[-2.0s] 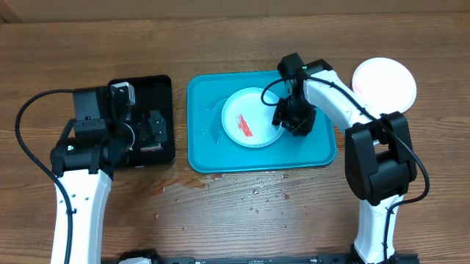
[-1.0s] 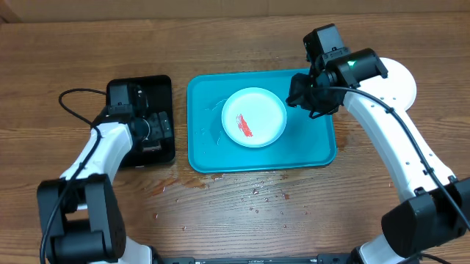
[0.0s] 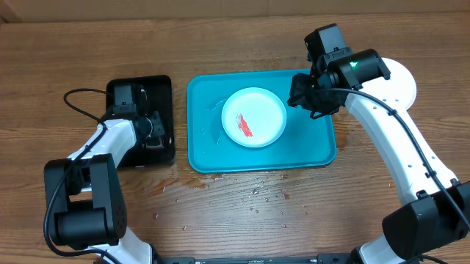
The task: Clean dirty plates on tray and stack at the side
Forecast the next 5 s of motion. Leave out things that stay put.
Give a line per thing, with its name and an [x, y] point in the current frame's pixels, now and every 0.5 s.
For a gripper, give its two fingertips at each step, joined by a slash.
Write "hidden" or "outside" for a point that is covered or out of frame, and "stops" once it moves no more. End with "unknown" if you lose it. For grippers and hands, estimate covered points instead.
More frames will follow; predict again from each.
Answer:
green and pink sponge: [153, 135] [150, 126] [159, 119] [217, 99] [240, 108] [252, 125] [250, 123] [249, 123] [253, 126] [246, 123] [245, 123]
robot's left gripper: [154, 129]/[154, 128] [150, 123]/[150, 123] [154, 106]/[154, 106] [226, 89]/[226, 89] [253, 109]/[253, 109] [253, 114]/[253, 114] [248, 113]/[248, 113] [249, 113]/[249, 113] [255, 119]/[255, 119] [245, 108]/[245, 108] [237, 112]/[237, 112]
robot's right gripper: [291, 101]/[311, 105] [287, 97]/[322, 104] [299, 89]/[335, 97] [328, 88]/[361, 99] [322, 98]/[352, 108] [308, 104]/[333, 111] [291, 114]/[312, 118] [286, 123]/[290, 124] stops

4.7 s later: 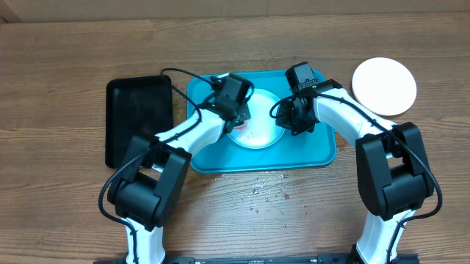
green and pink sponge: [239, 119] [249, 126] [250, 123] [248, 116] [245, 121] [250, 122] [243, 121] [242, 124] [251, 124] stops
robot's left gripper: [233, 108]/[233, 108] [247, 117]/[248, 117] [256, 118]/[256, 118] [248, 109]/[248, 109] [241, 114]/[241, 114] [258, 115]/[258, 115] [238, 115]/[238, 115] [244, 121]/[244, 121] [259, 117]/[259, 117] [248, 110]/[248, 110] [245, 119]/[245, 119]

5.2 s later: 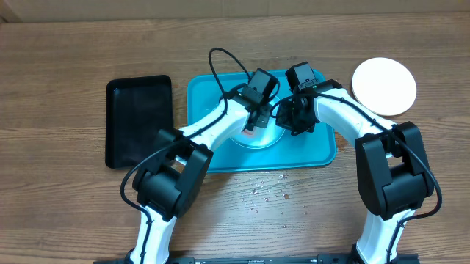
green and pink sponge: [251, 123] [246, 120] [242, 121] [254, 125] [255, 124] [247, 123] [239, 122] [250, 125] [253, 131] [232, 119] [231, 117]
robot's left gripper: [254, 117]/[254, 117] [249, 113]/[249, 113] [242, 117]/[243, 117] [259, 122]/[259, 122] [262, 118]/[262, 118] [245, 116]/[245, 116] [241, 121]/[241, 121] [257, 123]/[257, 123] [253, 128]/[253, 128] [231, 113]/[231, 113] [231, 115]/[231, 115]

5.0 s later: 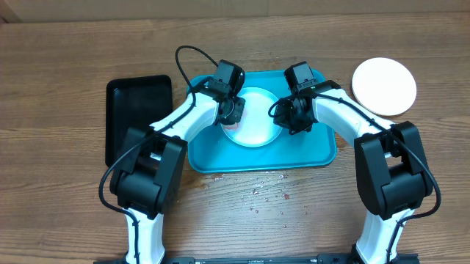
light blue plate: [251, 117] [248, 117] [248, 117] [249, 117] [252, 115] [257, 112] [271, 100] [280, 74] [268, 53] [264, 45] [260, 43]
green and pink sponge: [231, 117] [215, 127] [169, 126] [138, 131] stops
robot's left gripper: [231, 115]/[231, 115] [219, 119]/[219, 119] [173, 112]/[173, 112] [124, 126]/[124, 126] [131, 128]/[141, 126] [118, 123]/[153, 116] [111, 110]/[151, 102] [114, 114]/[155, 110] stops
robot's right gripper: [284, 122]/[284, 122] [281, 123]/[281, 123] [281, 123]/[281, 123] [282, 121]/[282, 121] [283, 123]/[283, 123] [285, 124]/[285, 124] [304, 105]/[304, 105] [321, 82]/[321, 82] [300, 70]/[300, 70] [293, 65]/[293, 65] [288, 60]/[288, 60]

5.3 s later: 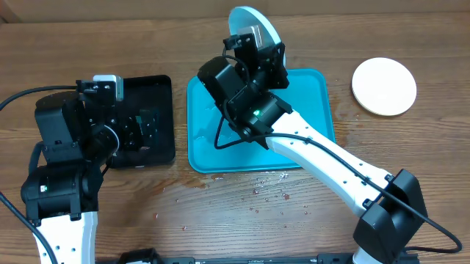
light blue plate: [256, 39] [249, 53] [264, 66] [342, 49] [397, 53] [389, 69] [386, 81] stops
robot's left gripper: [115, 111]/[157, 111] [115, 112]/[157, 112] [115, 117]/[157, 116] [123, 122]/[164, 121] [143, 110]/[182, 114] [142, 109]/[182, 113] [142, 109]/[182, 113] [142, 110]/[182, 114] [142, 109]/[182, 113] stops
robot's right gripper: [282, 51]/[282, 51] [271, 59]/[271, 59] [302, 74]/[302, 74] [382, 69]/[382, 69] [422, 78]/[422, 78] [415, 91]/[415, 91] [406, 93]/[419, 106] [425, 74]/[440, 89] [395, 85]/[396, 86] [391, 97]/[391, 97] [390, 103]/[390, 103]

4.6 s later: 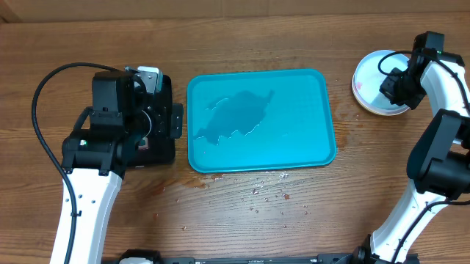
robot's left gripper: [142, 107]/[182, 111] [142, 106]/[182, 110] [142, 106]/[182, 110] [141, 106]/[181, 110] [143, 121]/[182, 124] [141, 149]/[182, 154] [142, 147]/[183, 151] [148, 147]/[187, 150] [148, 148]/[187, 150] [130, 166]/[175, 174] [138, 154]/[178, 161]
robot's right gripper: [391, 98]/[391, 98] [389, 105]/[389, 105] [388, 110]/[388, 110] [395, 100]/[395, 100] [355, 77]/[355, 77] [312, 114]/[312, 114] [300, 137]/[338, 136] stops

